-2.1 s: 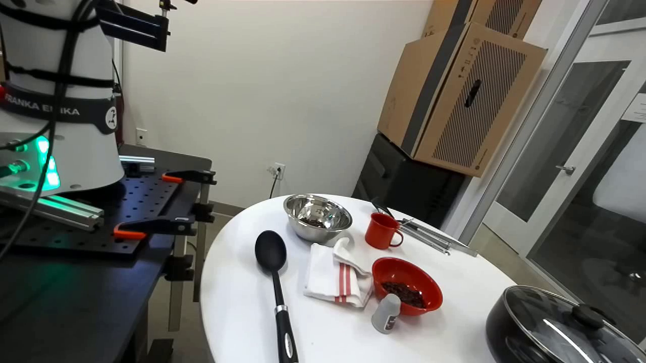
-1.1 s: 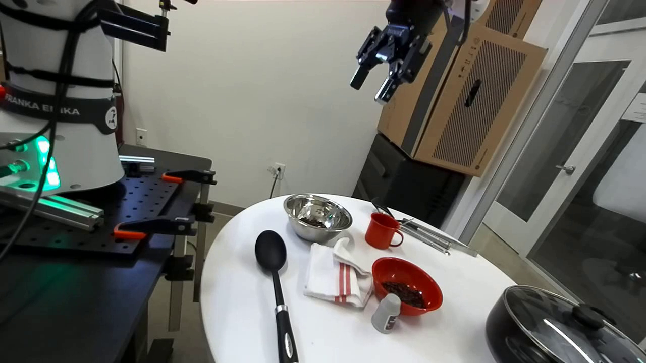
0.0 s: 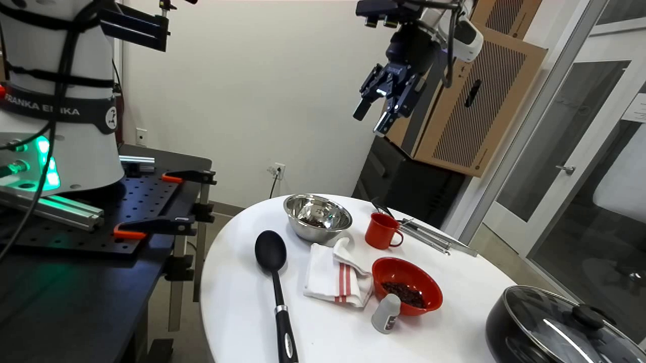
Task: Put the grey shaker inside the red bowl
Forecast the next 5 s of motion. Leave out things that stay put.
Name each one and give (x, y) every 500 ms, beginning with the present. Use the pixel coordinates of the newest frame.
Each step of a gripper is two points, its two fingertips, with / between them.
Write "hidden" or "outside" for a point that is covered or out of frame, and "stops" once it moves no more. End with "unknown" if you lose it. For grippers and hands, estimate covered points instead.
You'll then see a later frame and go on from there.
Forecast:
gripper: (378, 135)/(358, 120) (378, 176)/(367, 162) (367, 216)/(369, 202) (369, 237)/(373, 222) (378, 263)/(381, 242) (386, 301)/(388, 274) (388, 309)/(389, 281) (381, 309)/(383, 282) (392, 307)/(392, 279) (398, 316)/(397, 288) (400, 315)/(399, 287)

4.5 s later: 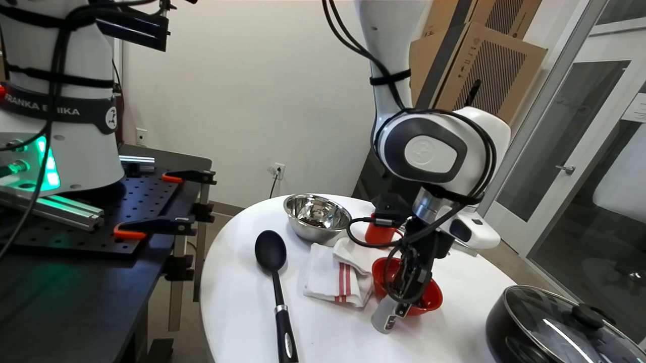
grey shaker: (386, 315) (386, 315) (386, 315) (386, 316) (387, 317) (388, 317) (397, 299) (413, 271) (403, 263) (407, 282) (409, 288)
gripper: (397, 316)/(397, 287) (400, 315)/(400, 287) (398, 316)/(398, 288) (390, 313)/(391, 287) (388, 310)/(389, 299) (389, 309)/(390, 299) (397, 293)/(397, 283) (416, 263)/(413, 255) (407, 255)/(403, 248) (410, 274)/(407, 267) (413, 283)/(410, 275)

